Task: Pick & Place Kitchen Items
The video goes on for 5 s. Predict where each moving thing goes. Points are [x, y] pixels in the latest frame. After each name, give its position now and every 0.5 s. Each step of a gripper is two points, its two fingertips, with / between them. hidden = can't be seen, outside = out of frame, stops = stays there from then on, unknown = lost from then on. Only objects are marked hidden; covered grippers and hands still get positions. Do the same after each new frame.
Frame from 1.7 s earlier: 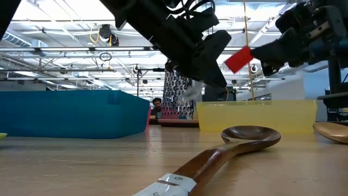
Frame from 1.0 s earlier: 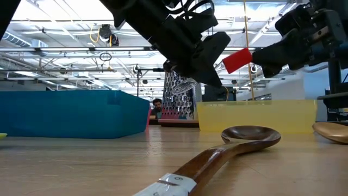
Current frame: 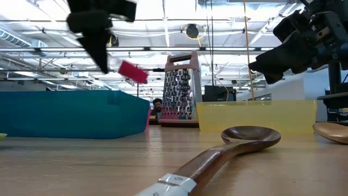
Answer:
light wooden spoon: [334, 132] [334, 132] [334, 132] [334, 132] [334, 132] [334, 132] [334, 132] [335, 132] [336, 131] [336, 111] [314, 88]
robot's left gripper: [107, 75]/[107, 75] [76, 113]/[76, 114] [76, 122]/[76, 123] [81, 120]/[80, 124] [93, 119]/[94, 123] [135, 83]/[138, 82] [177, 53]/[182, 48] stops
robot's right gripper: [254, 60]/[248, 67] [255, 61]/[249, 69] [254, 61]/[249, 68] [255, 62]/[249, 69] [281, 47]/[269, 58] [297, 78]/[286, 87] [324, 101]/[312, 110] [335, 125]/[321, 131] [338, 133]/[331, 136] [334, 126]/[333, 126] [284, 60]/[284, 60]

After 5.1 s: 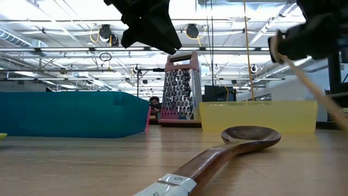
light wooden spoon: [309, 83] [272, 76] [247, 77] [248, 95] hidden hidden hidden hidden hidden hidden hidden
dark wooden spoon with taped handle: [214, 160] [214, 160] [214, 160] [214, 160] [214, 160] [214, 160] [214, 160] [214, 160] [214, 160] [214, 160] [164, 129]
robot's left gripper: [177, 52]/[181, 47] [177, 52]/[181, 47] [179, 50]/[183, 45] [189, 38]/[193, 32] [197, 27]/[202, 19] [197, 26]/[202, 18] [197, 26]/[202, 18] [199, 26]/[203, 19] [197, 21]/[200, 11] [195, 24]/[198, 15] [195, 24]/[198, 16]
robot's right gripper: [275, 49]/[275, 49] [258, 48]/[258, 48] [272, 64]/[272, 64] [269, 81]/[269, 81] [268, 93]/[270, 92] [262, 89]/[265, 89] [261, 61]/[256, 68] [262, 41]/[252, 53] [254, 90]/[246, 104] [247, 131]/[245, 142] [244, 136]/[242, 142]

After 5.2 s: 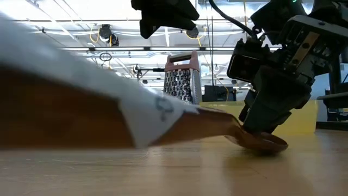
dark wooden spoon with taped handle: [139, 114] [177, 93] [209, 72] [232, 75] [249, 106] [252, 123] stops
robot's left gripper: [195, 24]/[198, 16] [195, 24]/[198, 16] [195, 24]/[198, 16] [195, 26]/[198, 19] [195, 27]/[198, 20] [195, 29]/[198, 22] [195, 28]/[198, 21] [190, 22]/[192, 14] [188, 16]/[191, 6] [198, 2]/outside [162, 35]/[167, 22]
robot's right gripper: [245, 140]/[245, 141] [235, 123]/[235, 123] [238, 72]/[238, 72] [273, 59]/[273, 59] [285, 90]/[285, 90] [284, 105]/[286, 105] [258, 75]/[260, 77] [259, 67]/[258, 70] [264, 65]/[261, 69] [267, 66]/[262, 68] [265, 56]/[260, 55]

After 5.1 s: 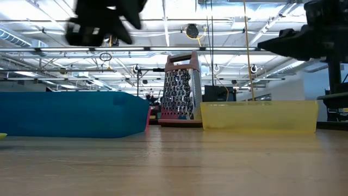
green plastic knife: [2, 136] [2, 136] [2, 136] [6, 136] [35, 126] [151, 70] [217, 35] [230, 58] [229, 93] hidden hidden
robot's left gripper: [137, 41]/[143, 27] outside outside outside outside [177, 48]/[180, 46] [230, 18]/[233, 16] [237, 42]/[240, 42] [233, 95]/[235, 96] [229, 104]/[234, 105] [230, 81]/[238, 80]
robot's right gripper: [265, 53]/[260, 52] [266, 54]/[260, 53] [266, 60]/[261, 59] [266, 60]/[261, 59] [267, 60]/[261, 60] [267, 60]/[261, 59] [279, 53]/[270, 53] [260, 66]/[258, 64] [258, 70]/[259, 67] [259, 71]/[260, 68] [258, 64]/[257, 63]

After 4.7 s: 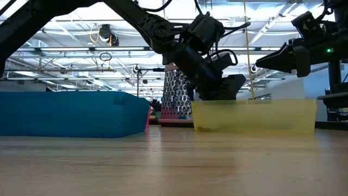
robot's left gripper: [228, 103]/[236, 104] [217, 64]/[223, 63] [178, 31]/[182, 29] [172, 32]/[177, 32] [192, 16]/[198, 13] outside outside outside outside outside outside
robot's right gripper: [259, 70]/[260, 68] [261, 65]/[259, 66] outside/[318, 7] outside outside outside outside outside outside outside outside

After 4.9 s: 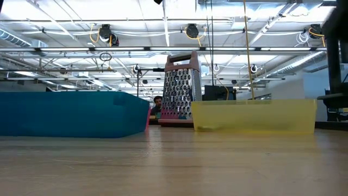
red plastic spoon: hidden hidden hidden hidden hidden hidden hidden [336, 127] [312, 59] [251, 41] [249, 95]
robot's left gripper: outside outside outside outside outside outside outside outside [200, 8]/[206, 4] [193, 19]/[199, 15] [193, 19]/[199, 16]
robot's right gripper: outside outside outside outside outside outside outside outside [327, 73]/[325, 75] [246, 37]/[246, 38] [242, 95]/[242, 95]

